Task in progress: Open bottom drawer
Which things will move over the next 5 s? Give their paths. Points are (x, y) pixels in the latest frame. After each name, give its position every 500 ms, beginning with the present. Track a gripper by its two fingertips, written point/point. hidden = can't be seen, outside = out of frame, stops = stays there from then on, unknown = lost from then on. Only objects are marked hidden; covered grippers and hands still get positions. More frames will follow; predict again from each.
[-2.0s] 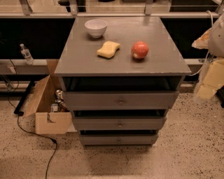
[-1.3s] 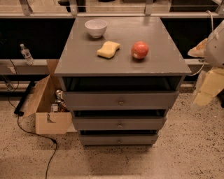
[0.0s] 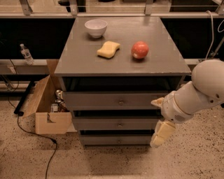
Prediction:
robot gripper with yellow fingers: (151, 103)/(154, 146) (145, 111)/(149, 153) (138, 122)/(142, 160) (134, 130)/(137, 164) (134, 130)/(137, 163) (138, 131)/(142, 163) (142, 132)/(147, 164) (143, 134)/(147, 164) (143, 134)/(146, 162) (143, 134)/(147, 161) (143, 134)/(148, 160)

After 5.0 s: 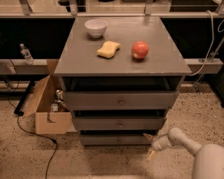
gray drawer with round knob: (119, 139) (119, 139) (119, 139) (119, 139) (119, 142) (119, 145) stops
robot gripper with yellow fingers: (143, 134)/(148, 160) (143, 132)/(146, 158) (142, 131)/(144, 156) (141, 130)/(142, 153) (141, 138)/(141, 152) (142, 146)/(142, 154) (142, 148)/(143, 156) (141, 145)/(143, 159) (141, 142)/(143, 162) (141, 143)/(146, 170) (141, 146)/(145, 172)

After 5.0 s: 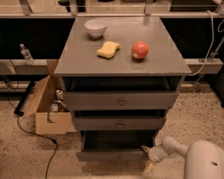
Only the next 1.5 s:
gray drawer with round knob: (119, 146) (119, 152) (119, 155) (119, 157)
robot gripper with yellow fingers: (141, 146)/(145, 172) (142, 158)/(144, 171) (143, 164)/(144, 173) (143, 167)/(144, 175)

